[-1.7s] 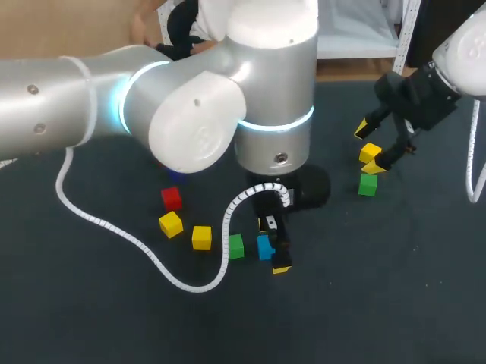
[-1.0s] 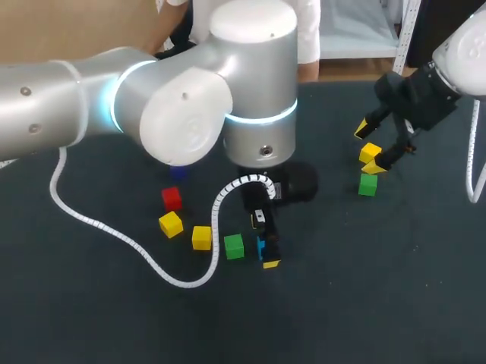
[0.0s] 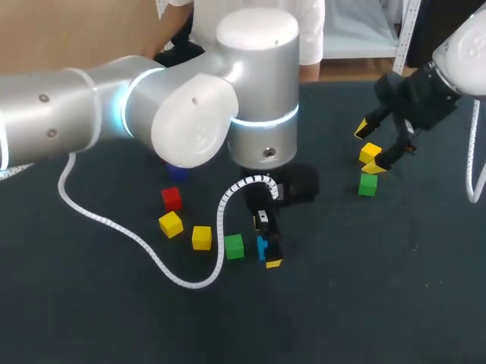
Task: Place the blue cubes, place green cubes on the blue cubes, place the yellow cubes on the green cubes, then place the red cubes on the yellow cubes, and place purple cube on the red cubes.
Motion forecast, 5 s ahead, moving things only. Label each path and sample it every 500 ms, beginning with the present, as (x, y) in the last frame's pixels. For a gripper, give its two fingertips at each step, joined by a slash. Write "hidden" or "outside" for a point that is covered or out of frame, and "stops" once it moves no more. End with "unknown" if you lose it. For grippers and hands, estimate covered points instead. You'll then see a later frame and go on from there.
light blue cube: (267, 247) (267, 247) (267, 248) (268, 246) (268, 238) (266, 230) (266, 229) (254, 215) (239, 198) (224, 180) (232, 177)
robot's left gripper: (262, 228)/(272, 263) (261, 229)/(272, 264) (264, 244)/(267, 256) (266, 241)/(269, 254) (266, 232)/(269, 244) (263, 223)/(266, 236) (263, 223)/(266, 236) (258, 220)/(261, 232) (236, 191)/(240, 204) (220, 175)/(223, 188) (230, 171)/(232, 184)

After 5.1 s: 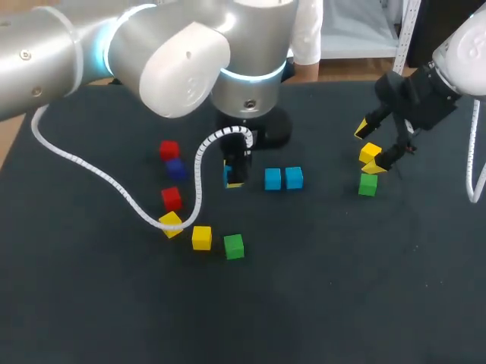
light blue cube: (233, 177) (234, 172) (235, 170) (236, 169) (238, 164) (245, 166) (245, 174) (244, 177) (248, 174) (248, 176) (249, 177)
robot's left gripper: (230, 170)/(232, 183) (231, 166)/(233, 178) (232, 164)/(234, 176) (232, 164)/(234, 176) (236, 158)/(237, 169) (243, 160)/(245, 172) (244, 170)/(246, 182) (242, 171)/(244, 183) (245, 168)/(247, 179) (245, 170)/(247, 182) (247, 172)/(249, 184)

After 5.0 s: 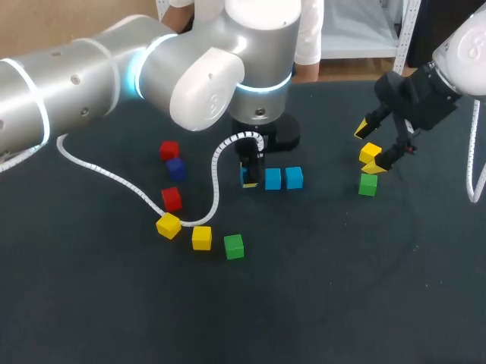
robot's left gripper: (247, 172)/(249, 184) (250, 172)/(252, 184) (250, 173)/(252, 185) (249, 174)/(251, 185) (250, 173)/(252, 185) (249, 175)/(251, 187) (250, 176)/(252, 187) (248, 174)/(250, 185) (248, 173)/(250, 185) (249, 174)/(250, 185) (247, 167)/(252, 195)

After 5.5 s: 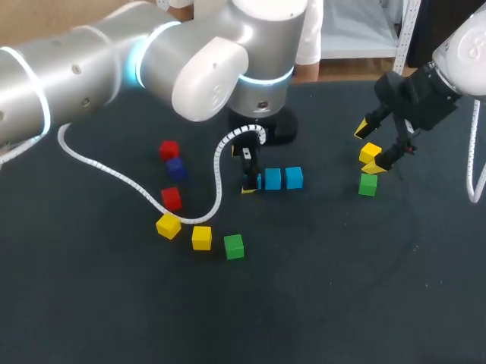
robot's left gripper: (238, 155)/(247, 190) (228, 156)/(239, 191) (223, 148)/(234, 184) (207, 141)/(220, 180) (203, 142)/(215, 182) (203, 142)/(215, 182) (203, 142)/(215, 182) (203, 142)/(215, 182) (203, 142)/(215, 182) (215, 137)/(225, 177) (209, 133)/(220, 173)

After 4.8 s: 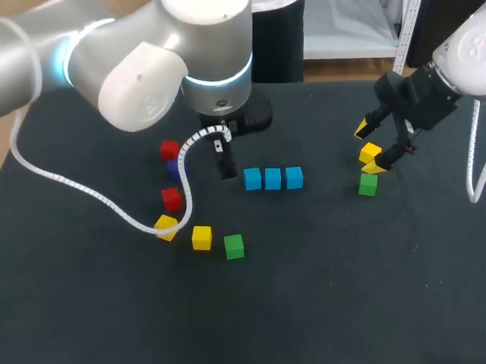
robot's left gripper: (219, 135)/(228, 175) (195, 134)/(207, 177) (182, 143)/(194, 188) (178, 142)/(190, 186) (146, 147)/(155, 190) (146, 139)/(153, 181) (158, 130)/(163, 172) (168, 125)/(172, 163) stops

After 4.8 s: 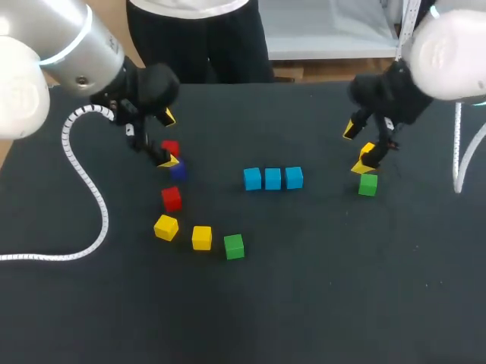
green cube: (368, 185) (368, 185) (368, 185) (368, 185) (368, 184) (368, 184) (367, 183) (365, 179) (362, 175) (357, 170) (346, 164)
yellow cube: (370, 154) (370, 154) (370, 154) (375, 153) (380, 151) stops
robot's right gripper: (356, 170)/(349, 138) (377, 181)/(374, 149) (379, 187)/(378, 153) (368, 188)/(365, 155) (368, 188)/(363, 157) (367, 192)/(363, 161) (367, 198)/(363, 167) (367, 194)/(364, 170) (364, 186)/(362, 176) (356, 176)/(354, 165) (347, 171)/(344, 160)

